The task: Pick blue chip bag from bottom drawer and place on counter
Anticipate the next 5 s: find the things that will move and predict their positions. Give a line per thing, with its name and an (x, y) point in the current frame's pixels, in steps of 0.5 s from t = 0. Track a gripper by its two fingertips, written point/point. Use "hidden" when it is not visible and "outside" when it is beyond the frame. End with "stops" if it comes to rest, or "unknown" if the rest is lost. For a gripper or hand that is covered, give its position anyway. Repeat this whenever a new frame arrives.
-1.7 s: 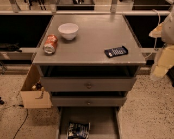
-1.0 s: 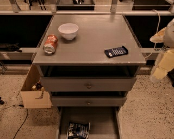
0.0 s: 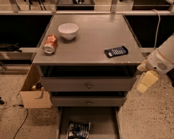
robot gripper: (137, 68)/(138, 94) (132, 88)/(134, 111) (126, 107)/(130, 128) (122, 119)/(127, 138) (120, 116)/(124, 138) (118, 113)/(121, 138) (118, 111)/(120, 138) (116, 111)/(117, 138) (110, 116)/(107, 138) (106, 116)/(102, 138) (103, 116)/(97, 138)

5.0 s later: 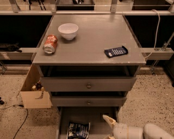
robot gripper: (103, 116)/(97, 138) (102, 117)/(94, 138) (102, 118)/(93, 138) (103, 118)/(92, 138) (102, 118)/(91, 138) (104, 118)/(91, 138) (104, 117)/(90, 138) (101, 115)/(88, 135) (99, 116)/(87, 135) (96, 117)/(85, 137) (91, 119)/(81, 138)

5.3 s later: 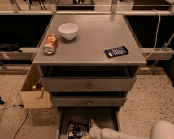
blue chip bag: (79, 131) (78, 131) (78, 129) (77, 128) stops
robot gripper: (91, 119)/(81, 138) (93, 120)/(83, 138) (91, 121)/(83, 135) (89, 125)/(86, 130) (88, 127)/(87, 128) (88, 127)/(87, 128) (88, 127)/(87, 128) (89, 125)/(86, 131) (92, 121)/(84, 135) (93, 118)/(83, 138) (91, 116)/(81, 137)

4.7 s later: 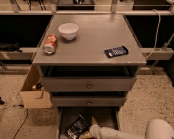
blue chip bag: (76, 128) (76, 128) (76, 128) (76, 127) (76, 126) (75, 125) (74, 125) (74, 126) (77, 125) (82, 124) (94, 123)
robot gripper: (92, 117)/(82, 137) (90, 116)/(80, 137) (85, 115)/(77, 137) (86, 115)/(78, 136) (85, 116)/(78, 133) (83, 119)/(79, 130) (82, 121)/(80, 127) (82, 123)/(81, 126) (84, 122)/(83, 125) (89, 121)/(88, 124) (100, 119)/(99, 122)

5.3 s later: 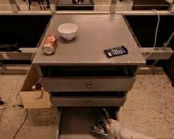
blue chip bag: (101, 124) (103, 124) (105, 124) (110, 125) (111, 125) (111, 122) (116, 114) (118, 114) (114, 112) (109, 109) (106, 107)
robot gripper: (107, 119)/(106, 123) (110, 120)/(108, 124) (112, 120)/(110, 124) (117, 122)/(115, 126) (118, 122)/(116, 127) (120, 120)/(118, 124) (126, 113)/(125, 117) (128, 112)/(126, 117) (125, 110)/(122, 116) (119, 107)/(117, 113) (116, 104)/(115, 110)

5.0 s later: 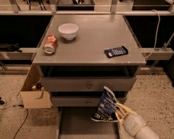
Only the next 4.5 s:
blue chip bag: (106, 107) (108, 95) (115, 80) (115, 82) (115, 83) (113, 79) (116, 69) (119, 59) (119, 59) (110, 48)
robot gripper: (116, 104)/(115, 110) (116, 90)/(116, 97) (119, 68)/(120, 74) (121, 73)/(121, 80) (122, 75)/(122, 83) (120, 70)/(120, 77) (122, 57)/(123, 64) (125, 47)/(126, 55) (125, 47)/(126, 55) (115, 34)/(116, 41)

